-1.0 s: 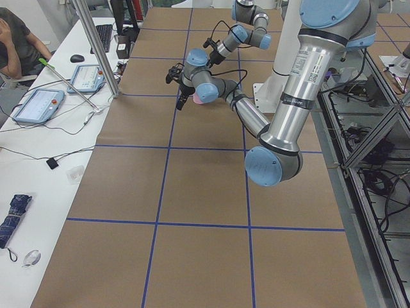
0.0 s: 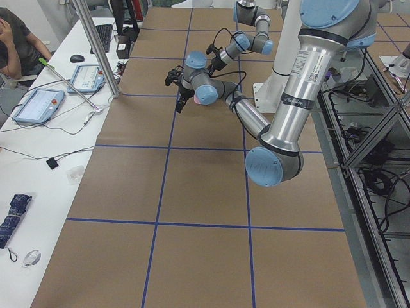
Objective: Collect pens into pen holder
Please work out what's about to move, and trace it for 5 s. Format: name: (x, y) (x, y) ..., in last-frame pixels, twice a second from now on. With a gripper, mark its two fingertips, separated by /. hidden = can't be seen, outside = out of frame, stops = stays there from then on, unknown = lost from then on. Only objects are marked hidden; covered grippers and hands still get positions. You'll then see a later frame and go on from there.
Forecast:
robot's left gripper: (178, 113)/(186, 101) (170, 132)/(181, 120) (164, 158)/(175, 143) (165, 183)/(174, 164) (164, 205)/(172, 185) (167, 211)/(172, 190) (175, 207)/(178, 185) (174, 206)/(177, 184) (170, 207)/(173, 184) (169, 212)/(172, 189) (169, 214)/(171, 191)
robot's right gripper: (199, 79)/(202, 73) (198, 65)/(201, 59) (192, 45)/(193, 39) (190, 21)/(190, 16) (194, 16)/(193, 11) (191, 14)/(190, 9) (194, 12)/(193, 7) stops

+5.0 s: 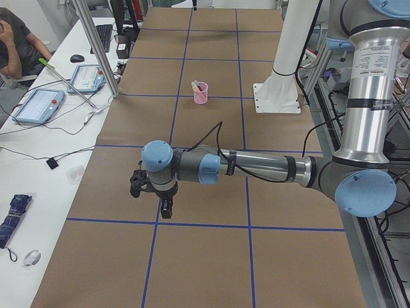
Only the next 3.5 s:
robot's left gripper: (169, 214)/(171, 192) (169, 216)/(171, 193) (168, 218)/(171, 195) (170, 224)/(172, 201) (170, 225)/(172, 203) (171, 224)/(172, 202) (172, 221)/(173, 198) (173, 222)/(174, 199)

